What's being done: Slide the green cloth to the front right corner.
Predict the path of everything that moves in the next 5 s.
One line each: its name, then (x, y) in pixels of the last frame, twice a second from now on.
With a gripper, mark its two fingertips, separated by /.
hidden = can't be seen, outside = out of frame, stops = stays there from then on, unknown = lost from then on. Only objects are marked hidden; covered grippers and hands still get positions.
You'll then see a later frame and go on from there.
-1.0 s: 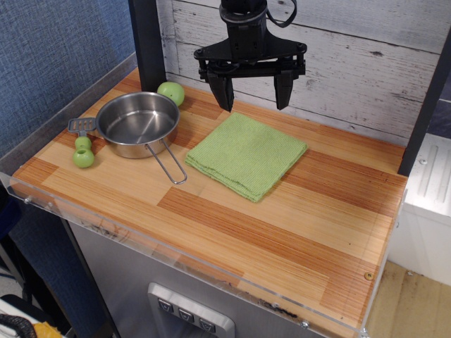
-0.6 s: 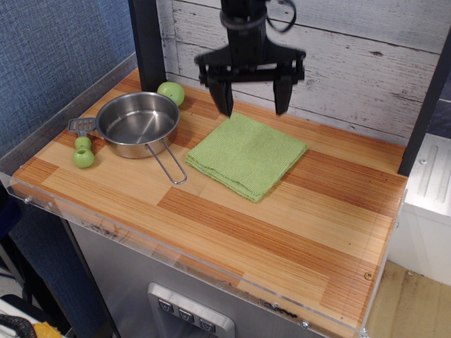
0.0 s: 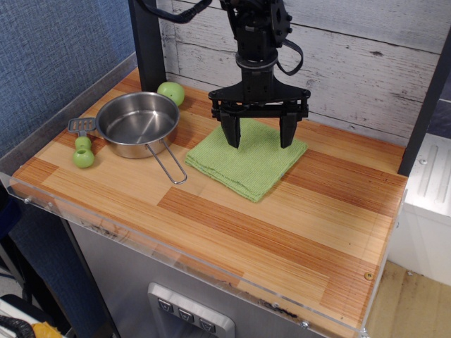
green cloth: (247, 155) (247, 155) (247, 158) (266, 181) (295, 211) (323, 239) (326, 254) (323, 259) (328, 250) (323, 252) (323, 252)
black robot gripper: (236, 149)/(284, 148) (235, 153)/(283, 154) (236, 158)/(282, 161) (254, 179)/(302, 183) (282, 205)/(333, 214) (310, 232)/(365, 247) (313, 248)/(370, 263) (311, 248)/(372, 261) (314, 229)/(378, 239) (319, 187)/(393, 191) (313, 169)/(390, 169)

